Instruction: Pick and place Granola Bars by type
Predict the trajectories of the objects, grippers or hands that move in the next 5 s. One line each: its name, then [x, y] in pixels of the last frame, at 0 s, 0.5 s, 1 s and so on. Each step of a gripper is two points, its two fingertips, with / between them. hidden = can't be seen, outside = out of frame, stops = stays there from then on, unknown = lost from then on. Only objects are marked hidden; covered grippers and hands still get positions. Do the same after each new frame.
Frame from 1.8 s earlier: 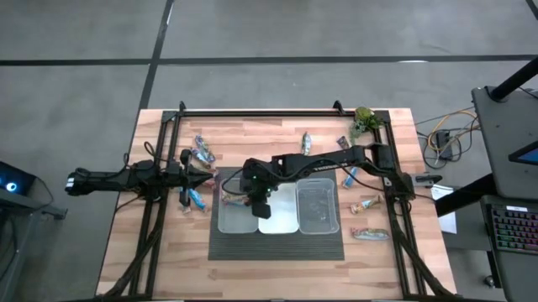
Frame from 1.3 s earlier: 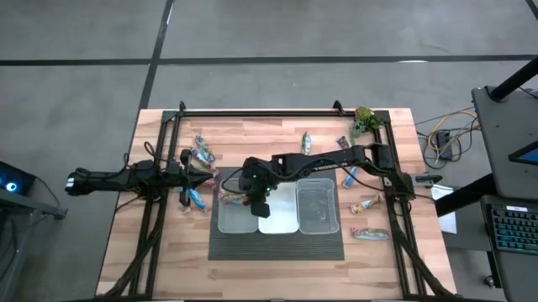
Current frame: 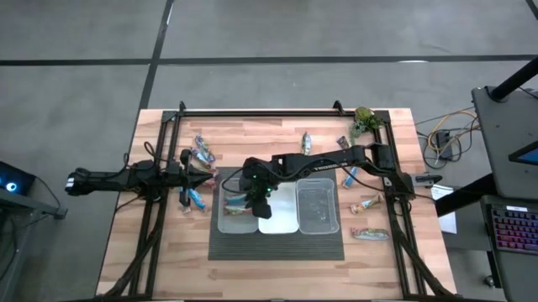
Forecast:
robot's right gripper: [245, 207]/[245, 202] [246, 200]/[246, 200] [254, 186]/[254, 186] [277, 185]/[277, 185] [291, 185]/[291, 185] [321, 188]/[321, 188] [320, 168]/[320, 168] [305, 148]/[305, 148] [290, 139]/[292, 138] [299, 135]/[310, 133] [302, 138]/[314, 136]

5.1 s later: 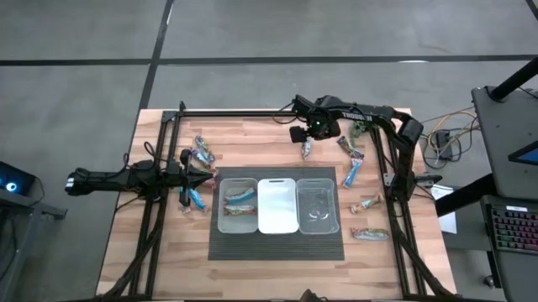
green and silver granola bar: [306, 145] [306, 145] [306, 145] [306, 145] [306, 145] [306, 145] [305, 145] [304, 140] [298, 135] [290, 138] [292, 142]
robot's right gripper: [303, 142]/[315, 140] [300, 144]/[312, 143] [300, 144]/[311, 143] [300, 146]/[311, 145] [300, 147]/[309, 146] [301, 147]/[308, 146] [302, 147]/[306, 146] [301, 142]/[304, 142] [297, 137]/[300, 136] [286, 140]/[289, 139] [288, 141]/[289, 139]

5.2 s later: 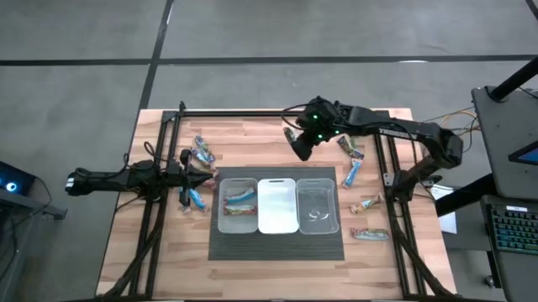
green and silver granola bar: [295, 142] [310, 158] [323, 175] [322, 189] [317, 193] stops
robot's right gripper: [292, 144]/[294, 142] [308, 159]/[309, 156] [321, 177]/[321, 175] [323, 193]/[322, 190] [317, 195]/[316, 192] [316, 193]/[315, 190] [316, 191]/[315, 188] [316, 193]/[315, 190] [314, 193]/[313, 190] [314, 194]/[313, 189] [314, 187]/[312, 179]

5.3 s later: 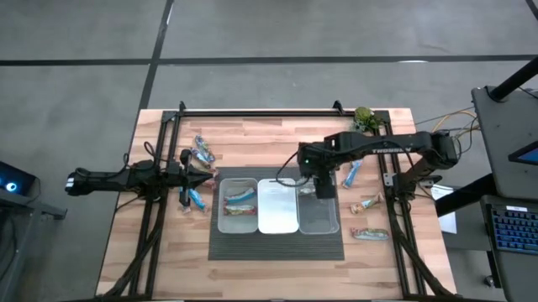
robot's right gripper: [314, 183]/[313, 175] [323, 164]/[326, 158] [327, 153]/[330, 147] [336, 146]/[341, 142] [341, 141]/[346, 138] [347, 139]/[352, 136] [346, 137]/[350, 134] [345, 144]/[349, 139] [344, 146]/[348, 141] [341, 147]/[346, 141] [338, 146]/[344, 140]

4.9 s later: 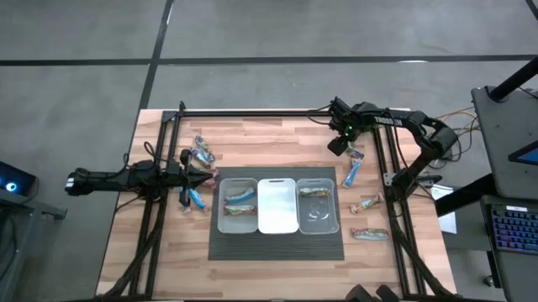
dark purple granola bar: [350, 148] [350, 148] [350, 148] [350, 148] [350, 148] [350, 147] [347, 144] [333, 132] [310, 133] [303, 144] [298, 153]
robot's right gripper: [339, 146]/[344, 140] [338, 146]/[343, 140] [339, 149]/[345, 144] [340, 149]/[344, 144] [341, 148]/[343, 145] [341, 148]/[344, 145] [338, 143]/[340, 141] [325, 131]/[327, 129] [303, 130]/[304, 128] [295, 143]/[296, 140] [289, 152]/[290, 149]

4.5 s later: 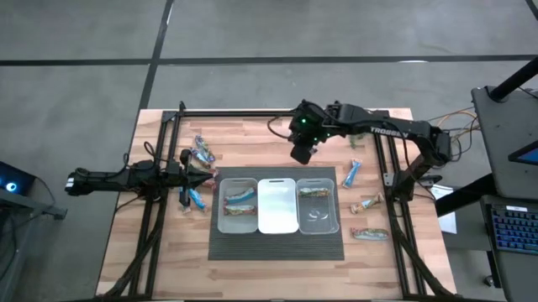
dark purple granola bar: [303, 144] [298, 153] [285, 153] [277, 180] [280, 191] [277, 193] [277, 193] [277, 195] stops
robot's right gripper: [295, 143]/[296, 140] [289, 152]/[290, 149] [277, 153]/[278, 150] [271, 183]/[271, 180] [273, 193]/[274, 191] [271, 194]/[271, 192] [270, 194]/[270, 191] [270, 197]/[270, 192] [269, 195]/[270, 189] [274, 187]/[274, 185] [295, 172]/[295, 172]

